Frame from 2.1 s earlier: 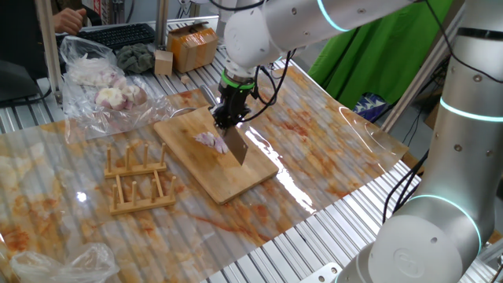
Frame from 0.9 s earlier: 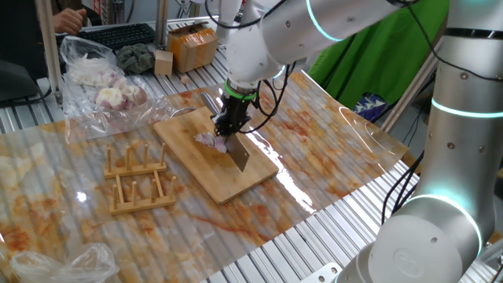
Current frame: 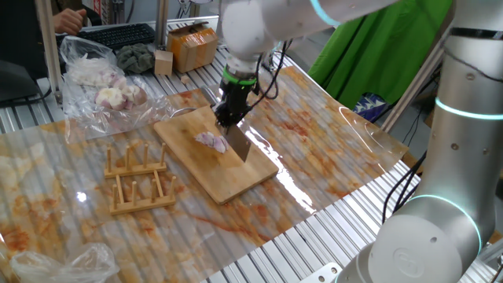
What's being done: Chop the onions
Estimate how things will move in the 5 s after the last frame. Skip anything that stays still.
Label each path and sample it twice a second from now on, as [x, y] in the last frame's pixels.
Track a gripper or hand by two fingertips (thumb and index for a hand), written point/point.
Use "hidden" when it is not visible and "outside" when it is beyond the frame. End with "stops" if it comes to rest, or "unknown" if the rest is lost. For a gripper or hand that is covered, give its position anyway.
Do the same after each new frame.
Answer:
steel cleaver: [229, 128] [228, 127] [222, 120] [205, 125] [188, 132] [189, 133] [189, 134] [178, 134] [167, 137] [161, 146] [158, 153]
gripper: [225, 133]/[225, 133] [225, 127]/[225, 127] [214, 126]/[215, 126] [197, 131]/[198, 131] [185, 137]/[185, 137] [184, 137]/[185, 137] [185, 138]/[186, 138] [175, 138]/[176, 138] [161, 142]/[162, 142] [155, 150]/[155, 150] [154, 158]/[154, 158]

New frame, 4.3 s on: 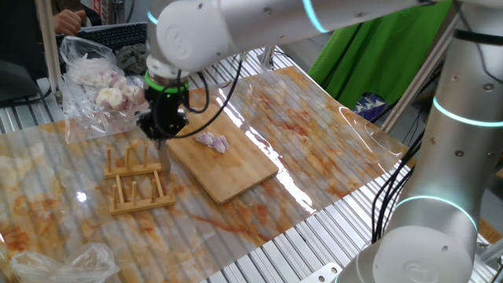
steel cleaver: [162, 143] [159, 150] [158, 157] [159, 163] stops
human hand: [84, 13]/[81, 22] [84, 12]/[81, 22] [84, 12]/[81, 22] [84, 12]/[81, 22] [84, 12]/[81, 22] [85, 13]/[81, 22] [85, 12]/[81, 22] [85, 12]/[81, 22] [84, 11]/[81, 21] [89, 14]/[87, 22] [102, 20]/[103, 25]
gripper: [158, 147]/[159, 147] [154, 155]/[155, 155] [155, 162]/[155, 162] [155, 166]/[156, 166] [155, 168]/[156, 168] [155, 168]/[156, 168] [155, 168]/[156, 168] [152, 165]/[160, 164] [159, 152]/[167, 152] [177, 138]/[185, 137] [193, 130]/[200, 128]

